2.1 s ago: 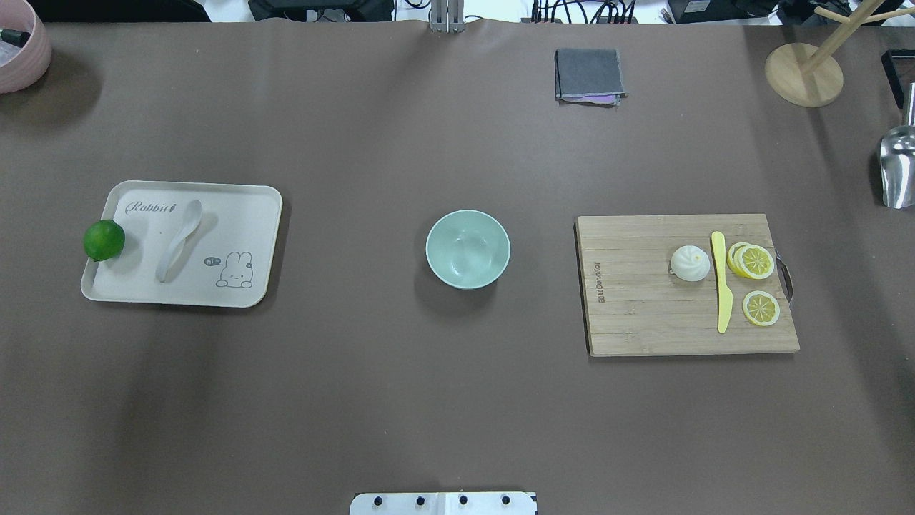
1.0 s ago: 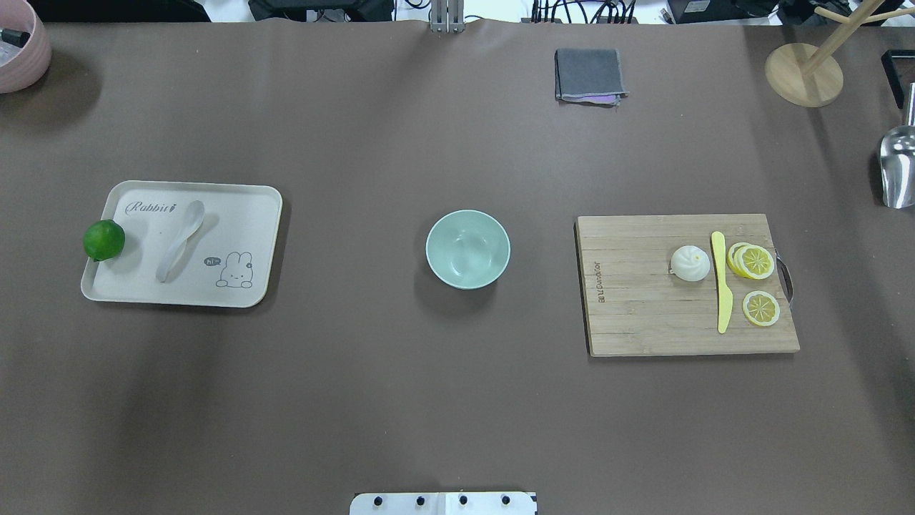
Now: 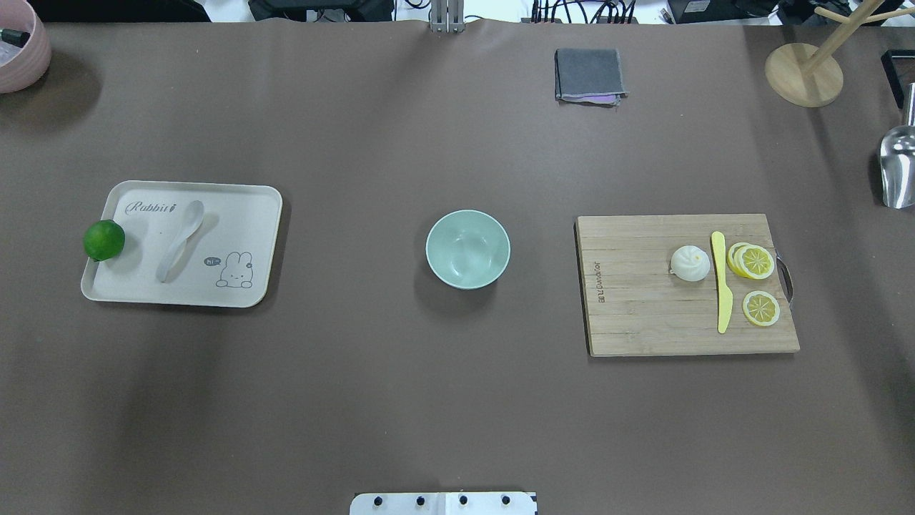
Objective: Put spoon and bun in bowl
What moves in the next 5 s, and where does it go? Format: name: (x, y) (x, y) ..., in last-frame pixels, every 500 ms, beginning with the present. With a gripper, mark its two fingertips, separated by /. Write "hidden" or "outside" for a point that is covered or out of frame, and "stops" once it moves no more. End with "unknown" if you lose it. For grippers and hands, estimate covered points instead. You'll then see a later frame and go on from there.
robot's left gripper: outside outside outside outside outside outside (71, 141)/(123, 148) (141, 166)/(186, 177) (160, 204)/(205, 219) (156, 227)/(194, 241) (166, 241)/(193, 251)
robot's right gripper: outside outside outside outside outside outside outside outside outside (912, 221)/outside (910, 221)/outside

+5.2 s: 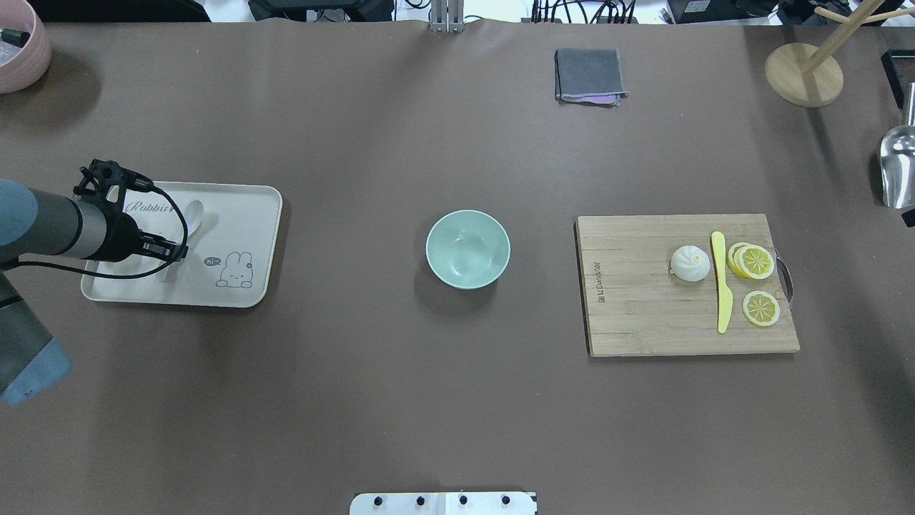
white ceramic spoon: (180, 239) (178, 240) (214, 204) (289, 169) (317, 163) (334, 159) (388, 193) (438, 227) (469, 238) (469, 260) (467, 270)
white steamed bun: (691, 263) (691, 263) (691, 263) (691, 263) (691, 263) (688, 257) (668, 224) (634, 212) (610, 213) (580, 221) (533, 228)
robot's left gripper: (164, 244)/(188, 253) (168, 253)/(175, 255) (213, 219)/(220, 220) (288, 183)/(297, 183) (318, 182)/(326, 181) (332, 178)/(340, 178) (383, 205)/(392, 205) (441, 257)/(451, 257) (465, 257)/(474, 257) (465, 254)/(479, 254) (412, 220)/(466, 227)
robot's right gripper: (908, 220)/outside (900, 218)/outside (818, 205)/(863, 197) (706, 232)/(754, 226) (667, 265)/(715, 257) (673, 264)/(694, 260) (660, 229)/(676, 228) (626, 211)/(635, 211) (597, 218)/(607, 218) (573, 224)/(583, 225) (514, 235)/(524, 236)

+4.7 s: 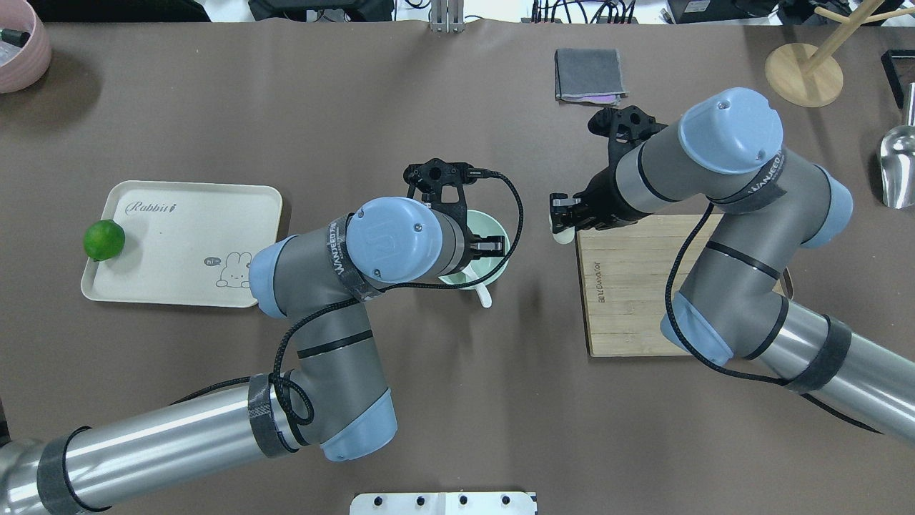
white steamed bun: (568, 225) (514, 230) (462, 235) (468, 238) (473, 241) (478, 250) stops
robot's left gripper: (452, 247)/(485, 248) (380, 203)/(434, 216) (262, 165)/(311, 188) (193, 152)/(245, 173) (162, 144)/(215, 165) (158, 138)/(211, 159) (82, 132)/(137, 153) outside outside outside outside
robot's right gripper: (554, 227)/(564, 228) (491, 237)/(502, 239) (458, 234)/(468, 235) (438, 223)/(473, 226) (454, 222)/(511, 224) (481, 227)/(538, 226) (650, 197)/(710, 189) (842, 191)/(909, 180) outside outside outside

